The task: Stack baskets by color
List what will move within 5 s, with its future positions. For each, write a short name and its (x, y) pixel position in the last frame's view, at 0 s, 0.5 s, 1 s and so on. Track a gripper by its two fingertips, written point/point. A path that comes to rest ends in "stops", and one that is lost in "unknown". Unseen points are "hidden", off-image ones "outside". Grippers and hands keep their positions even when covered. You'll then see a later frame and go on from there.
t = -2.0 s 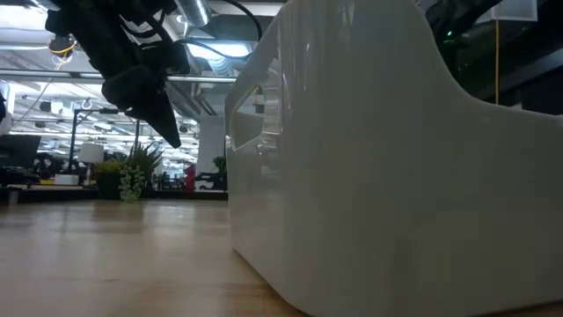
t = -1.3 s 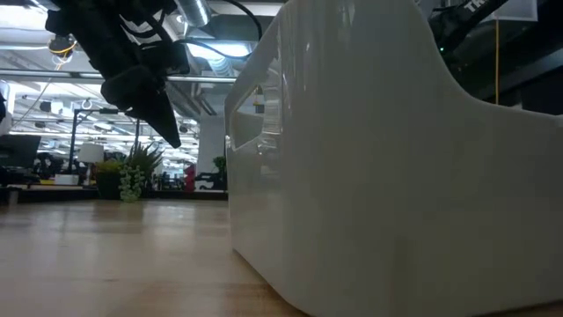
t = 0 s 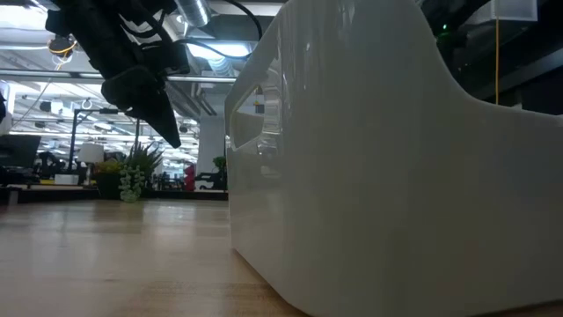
white plastic basket: (405, 172) (405, 172) (405, 172) (420, 172) (417, 129) (415, 108) (424, 121) (425, 133) (422, 143) (418, 152) (418, 156)
white plastic basket: hidden hidden hidden hidden (433, 184) (433, 184) (433, 184) (430, 184) (424, 184) (419, 183) (418, 183)
robot's right gripper: (432, 153)/(430, 158) (384, 78)/(369, 91) (386, 103)/(365, 114) (383, 191)/(373, 192) (409, 108)/(409, 108) (430, 89)/(430, 89) (442, 101)/(442, 101) (429, 124)/(429, 123) (433, 128)/(433, 126) (429, 125)/(428, 124) (423, 132)/(423, 131)

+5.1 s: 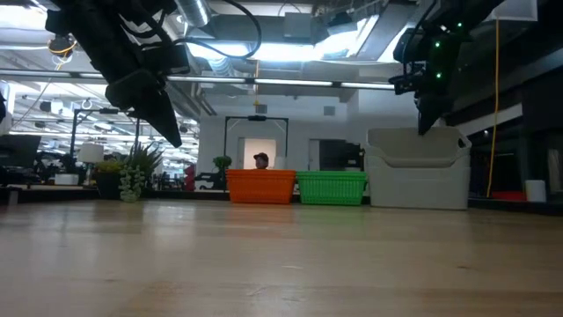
white plastic basket: (418, 156) (418, 157) (421, 153) (422, 151) (422, 155) (423, 161) (424, 167) (424, 168) (433, 171) (426, 173) (426, 173)
white plastic basket: (418, 183) (418, 183) (420, 183) (421, 183) (422, 184) (423, 184) (424, 184) (424, 184) (434, 183) (426, 182) (426, 182)
robot's right gripper: (423, 136)/(423, 134) (422, 136)/(422, 136) (427, 129)/(427, 129) (429, 130)/(429, 130) (429, 130)/(429, 130) (430, 142)/(430, 142) (433, 134)/(433, 136) (408, 134)/(406, 141) (427, 179)/(427, 178) (434, 179)/(435, 178) (433, 176)/(435, 176)

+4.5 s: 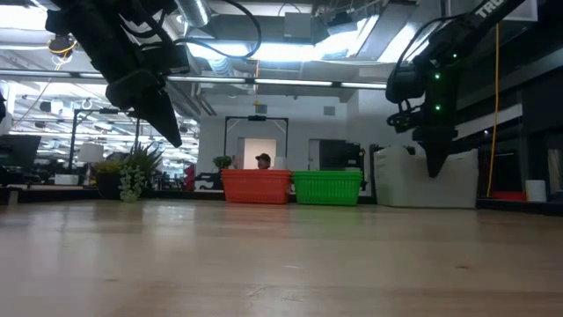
robot's left gripper: (182, 143)/(182, 143) (182, 143)/(182, 143) (183, 142)/(183, 142) (186, 140)/(186, 140) (185, 141)/(185, 141) (185, 141)/(185, 141) (187, 139)/(187, 139) (222, 162)/(222, 162) (242, 146)/(243, 146) (244, 143)/(244, 143) (248, 138)/(248, 138)
robot's right gripper: (434, 179)/(435, 178) (433, 176)/(435, 176) (406, 163)/(406, 165) (337, 152)/(336, 153) (337, 184)/(336, 184) (337, 183)/(337, 183) (353, 183)/(353, 184) (389, 109)/(388, 112) (440, 77)/(436, 86) (441, 78)/(435, 83) (470, 63)/(461, 69)

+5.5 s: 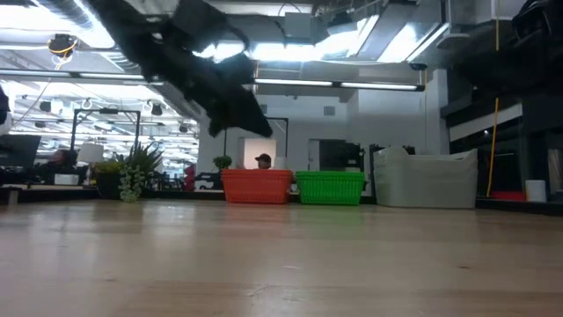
robot's left gripper: (269, 131)/(269, 131) (291, 170)/(291, 170) (271, 174)/(271, 174) (263, 176)/(263, 176) (263, 174)/(263, 174) (230, 161)/(230, 161) (182, 146)/(182, 146) (154, 153)/(154, 153) (140, 132)/(140, 132) stops

